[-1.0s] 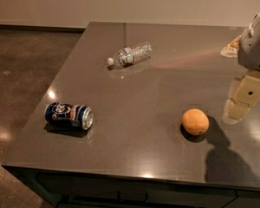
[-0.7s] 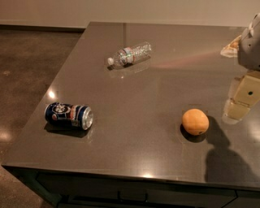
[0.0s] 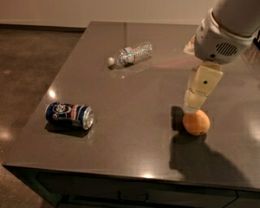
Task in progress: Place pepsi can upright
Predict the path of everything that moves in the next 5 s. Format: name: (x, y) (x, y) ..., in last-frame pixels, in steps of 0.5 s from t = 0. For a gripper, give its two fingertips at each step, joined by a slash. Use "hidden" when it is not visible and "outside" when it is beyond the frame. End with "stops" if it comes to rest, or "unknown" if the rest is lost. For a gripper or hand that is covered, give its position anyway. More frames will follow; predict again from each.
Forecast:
blue Pepsi can: (69, 116) (69, 116) (69, 116) (69, 116) (69, 116) (69, 116) (69, 116) (70, 114) (73, 110) (73, 96) (73, 82)
robot gripper: (189, 110)/(185, 50) (151, 117)/(152, 57) (112, 124)/(119, 64) (81, 129)/(93, 71) (65, 133)/(82, 76) (50, 136)/(71, 82) (48, 134)/(67, 89) (56, 125)/(66, 100) (58, 119)/(67, 97) (58, 102)/(65, 80) (58, 85)/(64, 63)

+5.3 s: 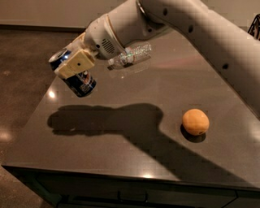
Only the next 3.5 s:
blue Pepsi can: (73, 73) (71, 71) (69, 69) (67, 69) (67, 72) (66, 75) (66, 77) (66, 78)
robot gripper: (58, 74)/(63, 51) (56, 71)/(65, 49) (54, 68)/(66, 46) (53, 67)/(67, 46) (53, 70)/(66, 50) (52, 74)/(66, 55) (52, 76)/(65, 57) (52, 77)/(65, 58)

